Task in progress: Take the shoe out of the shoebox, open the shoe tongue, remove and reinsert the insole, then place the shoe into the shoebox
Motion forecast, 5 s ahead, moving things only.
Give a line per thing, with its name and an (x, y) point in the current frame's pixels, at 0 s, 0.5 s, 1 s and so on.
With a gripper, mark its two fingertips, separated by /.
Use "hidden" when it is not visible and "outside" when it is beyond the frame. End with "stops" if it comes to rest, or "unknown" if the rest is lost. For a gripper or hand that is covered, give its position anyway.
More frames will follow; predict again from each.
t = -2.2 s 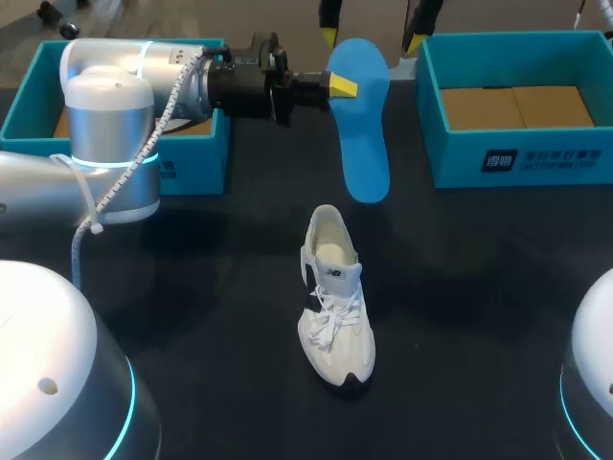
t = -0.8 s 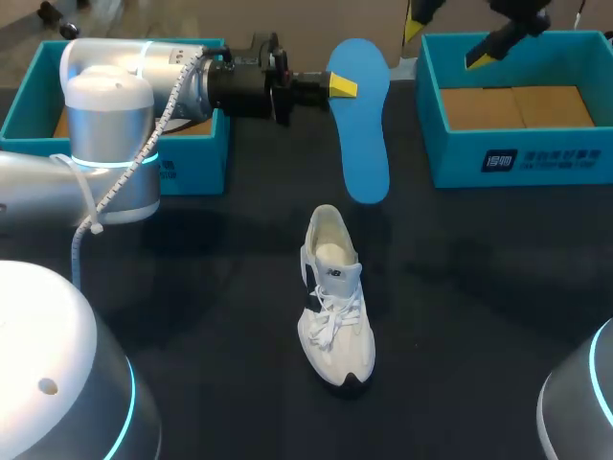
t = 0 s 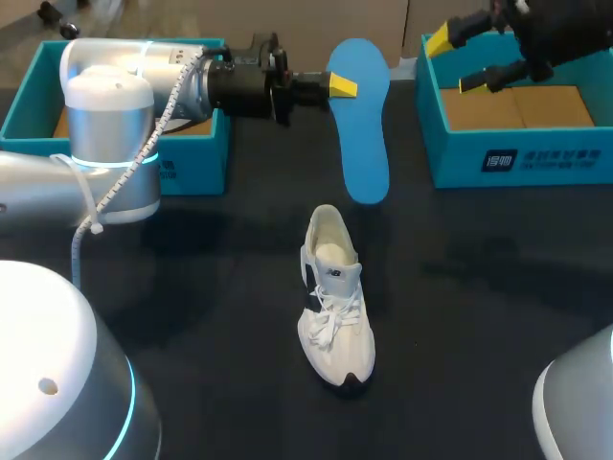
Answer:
black and blue insole: (361, 119) (361, 119) (361, 119) (353, 112) (349, 96) (354, 80) (355, 73) (354, 74) (352, 80) (351, 88) (351, 98)
robot's left gripper: (356, 94)/(356, 91) (356, 94)/(356, 91) (356, 94)/(356, 91) (354, 94)/(354, 92) (347, 81)/(347, 80) (352, 73)/(352, 74) (351, 73)/(350, 76) (350, 79)/(350, 82) (350, 78)/(350, 82) (346, 89)/(346, 93) (347, 94)/(346, 97)
robot's right gripper: (428, 55)/(458, 87) (432, 75)/(445, 108) (440, 80)/(440, 117) stops

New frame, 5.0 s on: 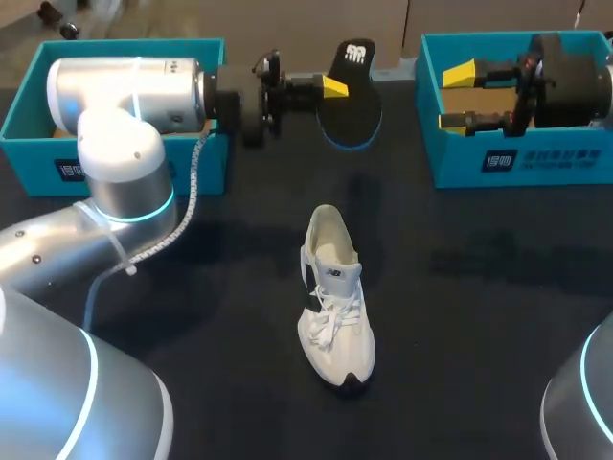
black and blue insole: (351, 98) (354, 96) (363, 96) (372, 96) (380, 96) (383, 95) (386, 91) (385, 82) (383, 79) (378, 87) (367, 110)
robot's left gripper: (347, 94)/(346, 97) (351, 95)/(350, 97) (360, 96)/(359, 99) (373, 94)/(372, 97) (377, 95)/(376, 97) (369, 79)/(367, 103) (340, 70)/(334, 122) (325, 81)/(317, 138) (326, 83)/(315, 140) (303, 124)/(291, 180) (298, 158)/(285, 210)
robot's right gripper: (442, 84)/(439, 121) (429, 88)/(427, 125) (395, 90)/(396, 127) (380, 101)/(380, 119) (377, 110)/(377, 113) (379, 113)/(379, 114) (383, 111)/(383, 113) (380, 102)/(380, 103) (379, 103)/(380, 104) (371, 119)/(371, 119) (363, 142)/(363, 141)

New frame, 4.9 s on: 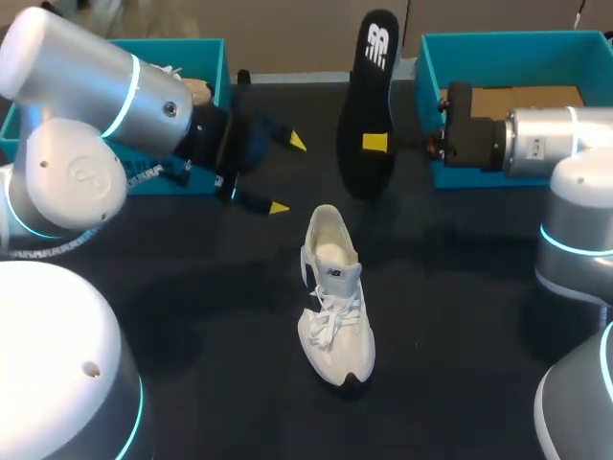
black and blue insole: (369, 107) (362, 120) (355, 133) (346, 143) (338, 149) (335, 163) (331, 181) (328, 198) (326, 209) stops
robot's left gripper: (300, 153)/(285, 206) (287, 184)/(276, 234) (282, 204)/(276, 253) (279, 220)/(274, 267) stops
robot's right gripper: (363, 142)/(363, 142) (363, 141)/(363, 141) (353, 164)/(354, 163) (339, 180)/(339, 179) (337, 180)/(337, 180) (327, 200)/(327, 200) (328, 215)/(328, 214) (326, 232)/(326, 231) (322, 250)/(322, 249) (324, 249)/(324, 248) (324, 241)/(324, 237)

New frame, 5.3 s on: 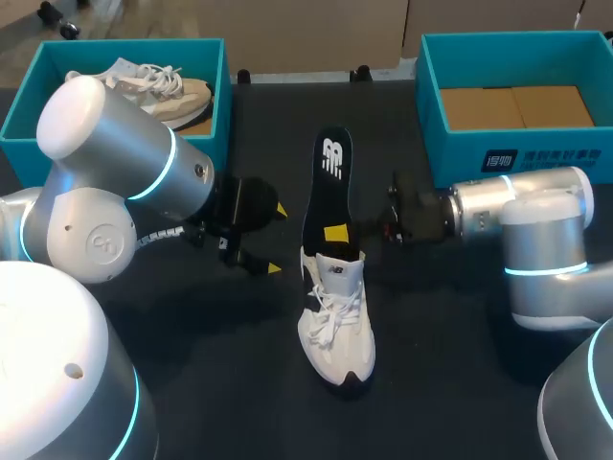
black and blue insole: (329, 212) (327, 225) (330, 226) (332, 228) (332, 240) (333, 245) (334, 253) (332, 267) (334, 269) (335, 270) (335, 279)
robot's right gripper: (325, 235)/(325, 234) (322, 251)/(322, 251) (320, 249)/(321, 246) (323, 233)/(323, 232) (322, 256)/(322, 255) (322, 240)/(323, 235) (327, 239)/(327, 238) (322, 260)/(322, 260) (320, 249)/(321, 247) (327, 238)/(328, 236) (327, 247)/(327, 247)

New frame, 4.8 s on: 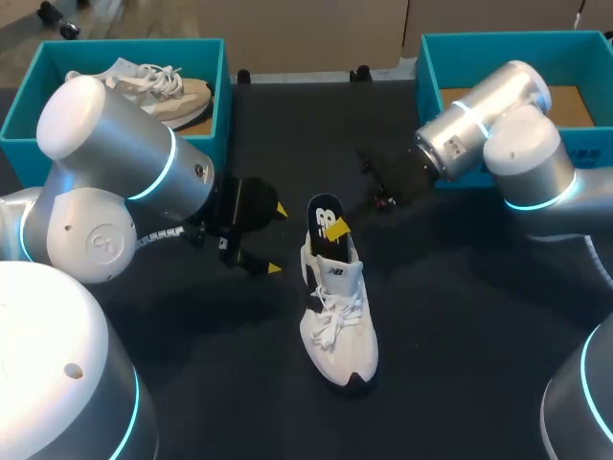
black and blue insole: (335, 270) (336, 284) (338, 288) (339, 291) stops
robot's left gripper: (281, 221)/(276, 268) (281, 221)/(276, 268) (281, 221)/(276, 268) (281, 221)/(276, 268) (281, 221)/(276, 268) (281, 221)/(276, 268) (281, 221)/(276, 268) (281, 221)/(276, 268) (281, 221)/(276, 268) (273, 203)/(262, 251) (241, 180)/(229, 227)
robot's right gripper: (327, 237)/(327, 237) (323, 260)/(323, 260) (320, 250)/(320, 248) (325, 244)/(325, 244) (325, 260)/(325, 260) (321, 250)/(324, 249) (318, 230)/(321, 227) (312, 208)/(316, 203) (328, 194)/(331, 192) (344, 200)/(344, 200) (345, 198)/(345, 198)

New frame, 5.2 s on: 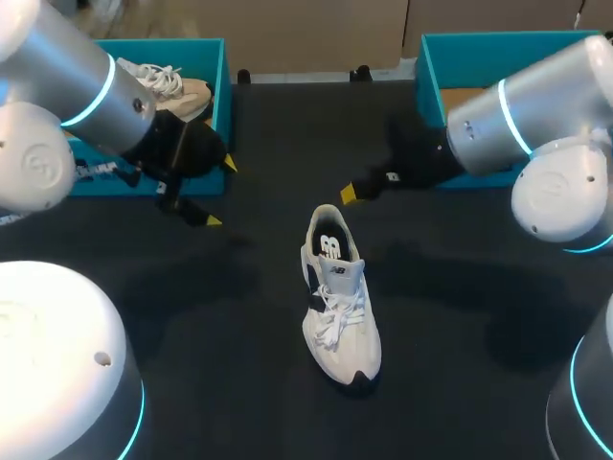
robot's right gripper: (344, 199)/(344, 199) (339, 197)/(339, 197) (343, 206)/(343, 206) (338, 219)/(338, 219) (340, 227)/(340, 227) (329, 240)/(329, 240) (335, 256)/(335, 256) (335, 262)/(335, 262) (337, 253)/(337, 253) (335, 253)/(335, 253) (331, 245)/(331, 245)

